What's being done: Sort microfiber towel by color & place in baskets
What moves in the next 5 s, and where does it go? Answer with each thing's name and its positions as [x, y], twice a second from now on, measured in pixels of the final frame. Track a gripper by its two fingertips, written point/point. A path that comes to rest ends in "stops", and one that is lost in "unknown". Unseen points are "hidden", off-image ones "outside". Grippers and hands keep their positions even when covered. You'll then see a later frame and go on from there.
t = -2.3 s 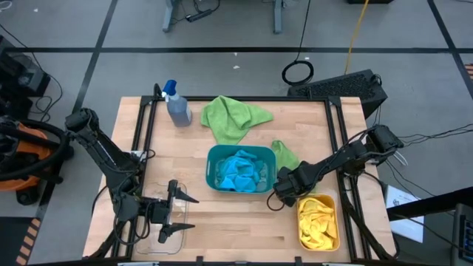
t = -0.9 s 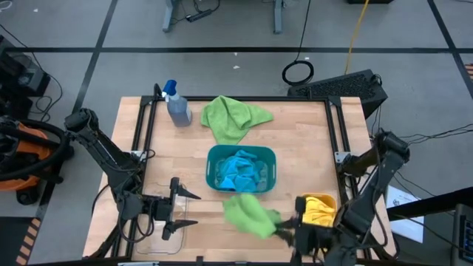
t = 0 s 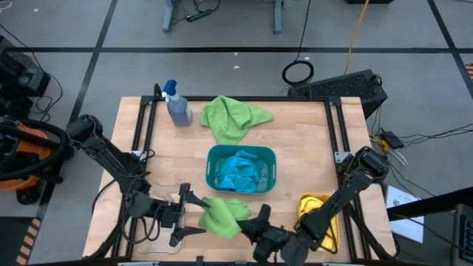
green microfiber towel: [223, 216] [216, 208] [212, 217] [212, 214] [212, 219] [211, 231] [211, 231] [208, 225] [193, 222] [177, 220] [164, 217]
robot's left gripper: [210, 208]/[206, 231] [211, 202]/[209, 226] [195, 213]/[194, 236] [208, 206]/[207, 228] [196, 214]/[197, 236] [203, 218]/[200, 239] [208, 222]/[204, 236] [204, 224]/[204, 225] [182, 210]/[182, 211] [157, 219]/[157, 220] [155, 217]/[155, 219]
robot's right gripper: [234, 225]/[234, 224] [224, 213]/[225, 213] [222, 224]/[222, 223] [216, 216]/[216, 216] [217, 216]/[217, 216] [216, 233]/[216, 233] [216, 232]/[215, 232] [216, 215]/[217, 208] [217, 215]/[220, 199] stops

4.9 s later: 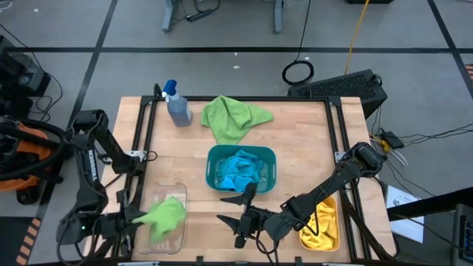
green microfiber towel: [164, 217] [165, 214] [166, 211] [166, 209] [167, 206] [169, 208] stops
robot's left gripper: [154, 218]/[154, 219] [169, 218]/[169, 219] [166, 209]/[166, 210] [163, 194]/[163, 195] [161, 195]/[161, 196] [169, 203]/[167, 210] [168, 204]/[165, 214] [171, 213]/[169, 217] [168, 201]/[167, 202] [168, 201]/[168, 203] [170, 209]/[169, 212]
robot's right gripper: [217, 215]/[220, 200] [217, 214]/[220, 199] [217, 214]/[220, 199] [217, 214]/[220, 199] [217, 214]/[220, 199] [217, 214]/[220, 199] [217, 214]/[220, 199] [218, 214]/[220, 199] [218, 214]/[220, 199] [218, 214]/[221, 199] [215, 194]/[221, 180]

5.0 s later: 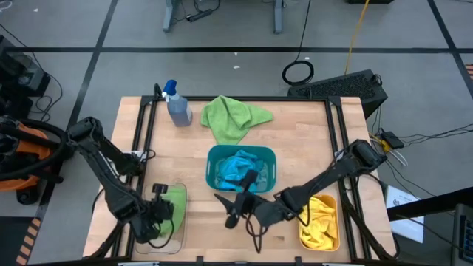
green microfiber towel: [232, 118] [232, 118] [232, 118] [232, 118] [232, 118] [232, 118] [232, 118] [227, 119] [222, 120] [216, 126] [208, 150]
robot's left gripper: [170, 209]/[169, 212] [183, 185]/[182, 189] [180, 170]/[181, 173] [191, 188]/[191, 189] [197, 188]/[197, 189] [192, 172]/[192, 173] [191, 174]/[191, 175] [191, 175]/[191, 175] [191, 175]/[191, 175] [191, 174]/[191, 174] [192, 161]/[193, 167]
robot's right gripper: [215, 194]/[221, 180] [207, 160]/[214, 148] [214, 114]/[223, 107] [220, 118]/[228, 112] [220, 125]/[228, 119] [218, 128]/[227, 123] [219, 128]/[228, 123] [222, 131]/[228, 128] [225, 130]/[225, 130] [217, 119]/[217, 119] [208, 144]/[208, 144]

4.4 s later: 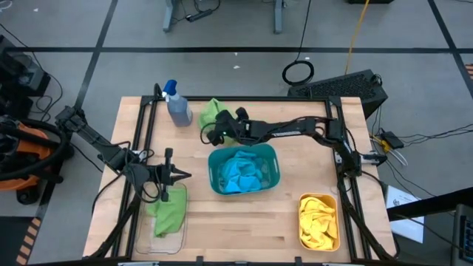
green microfiber towel: [218, 121] [210, 145] [201, 170] [203, 180] [200, 183] [200, 183] [198, 191] [197, 191] [194, 191] [190, 195] [187, 200]
robot's left gripper: [191, 175]/[191, 175] [192, 161]/[192, 164] [192, 162]/[193, 182] [190, 177]/[187, 198] [195, 177]/[193, 197] [199, 179]/[199, 180] [188, 193]/[188, 193] [186, 189]/[186, 190] [182, 192]/[182, 192] [178, 196]/[178, 196] [176, 200]/[176, 200]
robot's right gripper: [218, 120]/[218, 120] [210, 134]/[210, 134] [207, 176]/[207, 176] [207, 175]/[207, 175] [207, 176]/[207, 176] [207, 176]/[207, 176] [206, 182]/[206, 182] [199, 190]/[201, 183] [200, 210]/[202, 193] [205, 229]/[204, 213] [204, 215]/[206, 201]

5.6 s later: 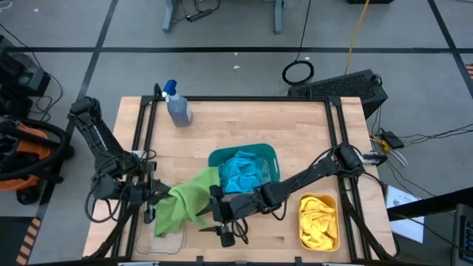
green microfiber towel: [186, 200] [183, 220] [174, 232] [177, 230] [173, 231] [170, 233] [166, 236] [165, 237] [169, 233] [180, 219] [190, 216]
robot's left gripper: [179, 192]/[179, 193] [169, 221]/[168, 221] [157, 235]/[157, 235] [165, 227]/[165, 228] [158, 223]/[158, 224] [150, 234]/[150, 234] [153, 234]/[152, 234] [161, 229]/[160, 229] [155, 231]/[155, 231] [162, 223]/[162, 223] [182, 218]/[178, 224]
robot's right gripper: [199, 230]/[196, 216] [194, 233]/[193, 217] [205, 221]/[206, 206] [192, 226]/[190, 211] [190, 244]/[186, 224] [195, 244]/[192, 224] [182, 235]/[177, 217] [179, 229]/[176, 218] [183, 222]/[183, 222] [201, 205]/[201, 205] [204, 202]/[204, 202]

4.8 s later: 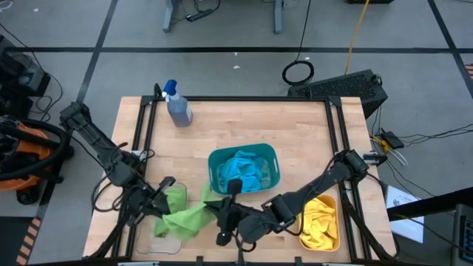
green microfiber towel: [189, 216] [191, 216] [193, 216] [197, 224] [199, 235] [198, 231] [202, 200] [204, 190] [202, 183] [198, 186] [197, 182]
robot's left gripper: [172, 220]/[171, 222] [183, 219]/[173, 232] [185, 209]/[176, 228] [186, 209]/[177, 230] [190, 217]/[180, 237] [193, 214]/[190, 221] [193, 190]/[193, 191] [192, 179]/[192, 180] [188, 172]/[189, 172] [188, 185]/[188, 186] [187, 178]/[187, 178]
robot's right gripper: [205, 203]/[205, 203] [205, 203]/[205, 203] [205, 200]/[205, 200] [195, 232]/[195, 232] [193, 226]/[193, 226] [194, 222]/[194, 222] [210, 212]/[213, 200] [209, 220]/[214, 205] [205, 224]/[209, 210] [195, 207]/[203, 194] [191, 206]/[197, 193]

